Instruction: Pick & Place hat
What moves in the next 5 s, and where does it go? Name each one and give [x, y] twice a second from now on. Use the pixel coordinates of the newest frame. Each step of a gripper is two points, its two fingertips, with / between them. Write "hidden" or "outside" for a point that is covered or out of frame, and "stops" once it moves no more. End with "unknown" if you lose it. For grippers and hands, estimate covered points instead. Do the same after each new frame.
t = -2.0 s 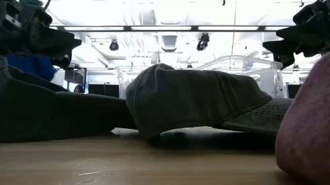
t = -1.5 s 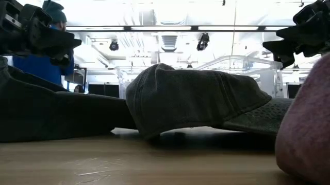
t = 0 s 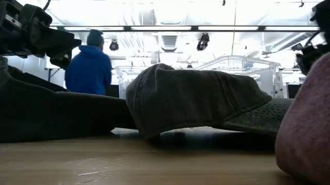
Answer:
pink felt hat: [317, 121] [317, 121] [317, 121] hidden hidden [219, 6] [237, 24] [243, 49] [232, 77] [234, 84] [234, 89]
faded gray baseball cap: [209, 103] [209, 103] [210, 104] [213, 108] [216, 112] stops
robot's right gripper: outside outside outside outside outside outside outside [250, 20]/[251, 20] [223, 60]/[223, 60] [230, 64]/[230, 64] [227, 53]/[232, 55]

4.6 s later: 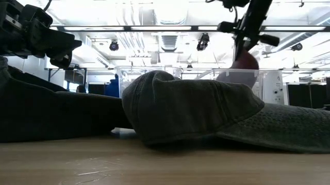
pink felt hat: [236, 85] [233, 90] stops
faded gray baseball cap: [217, 113] [217, 113] [217, 113] [217, 113] [213, 114] [195, 116] [178, 103] [175, 51] [167, 60] [154, 87] [148, 94]
clear plastic bin: [148, 94] [148, 94] [148, 94] [148, 94] [148, 94] [148, 94] [148, 94] [148, 94] [155, 92] stops
robot's right gripper: [236, 61]/[236, 61] [222, 47]/[229, 51] outside/[262, 16] [298, 66]/[323, 87] [315, 106]/outside [248, 93]/[262, 115] [217, 57]/[217, 58] outside [179, 31]/[179, 31] [153, 43]/[157, 46] [174, 8]/[169, 14]

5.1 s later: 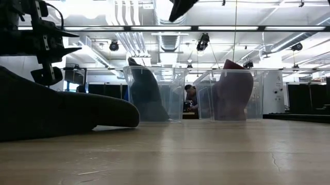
black baseball cap: [44, 106] [44, 106] [44, 106] [44, 106] [44, 106] [44, 106] [45, 108] [72, 71] [120, 20] [145, 39] [167, 57]
robot's left gripper: [78, 49]/[76, 39] [79, 53]/[77, 44] [79, 53]/[77, 43] [80, 50]/[79, 41] [80, 68]/[82, 61] [89, 96]/[91, 89] [93, 114]/[95, 109] [94, 88]/[94, 88] outside [131, 16]/[131, 16] [155, 28]/[155, 28]
robot's right gripper: [177, 15]/[171, 21] [142, 47]/[132, 48] [95, 97]/[90, 91] [104, 77]/[100, 75] [178, 59]/[172, 61] [197, 59]/[192, 62] [200, 56]/[195, 59] [201, 51]/[198, 52] [202, 32]/[204, 32] [213, 16]/[219, 15] [226, 22]/[230, 20]

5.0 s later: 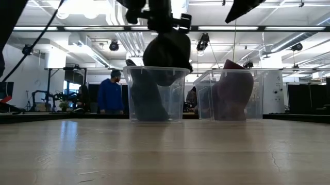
black baseball cap: [167, 57] [162, 60] [159, 67] [161, 69] [160, 71] [157, 78] stops
robot's left gripper: [155, 28]/[155, 28] [153, 30]/[154, 30] [143, 41]/[145, 41] [140, 41]/[149, 43] [139, 33]/[148, 33] [130, 35]/[137, 33] [107, 26]/[114, 22] [119, 15]/[119, 1] outside [87, 26]/[78, 11] [84, 9]/outside
robot's right gripper: [226, 22]/[230, 20] [233, 16]/[238, 15] [229, 19]/[234, 17] [223, 25]/[228, 23] [219, 27]/[224, 27] [176, 23]/[182, 32] [179, 31]/[186, 39] [226, 5]/[227, 20] outside [260, 6]/[252, 25] [265, 55]/[257, 67]

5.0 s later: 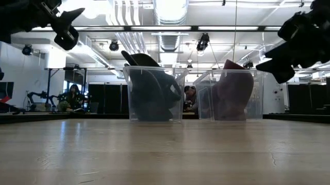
robot's left gripper: [84, 9]/outside [85, 13]/outside [82, 16]/[71, 1] [71, 25]/[57, 17] [77, 41]/[67, 34] [79, 43]/[70, 37] stops
robot's right gripper: [265, 55]/[257, 67] [263, 49]/[254, 59] [263, 48]/[254, 58] [263, 49]/[254, 58] [263, 49]/[254, 59] [263, 49]/[254, 59] [263, 45]/[254, 56] [280, 17]/[264, 27] [286, 30]/[269, 39] [291, 29]/[272, 39] [291, 28]/[272, 40]

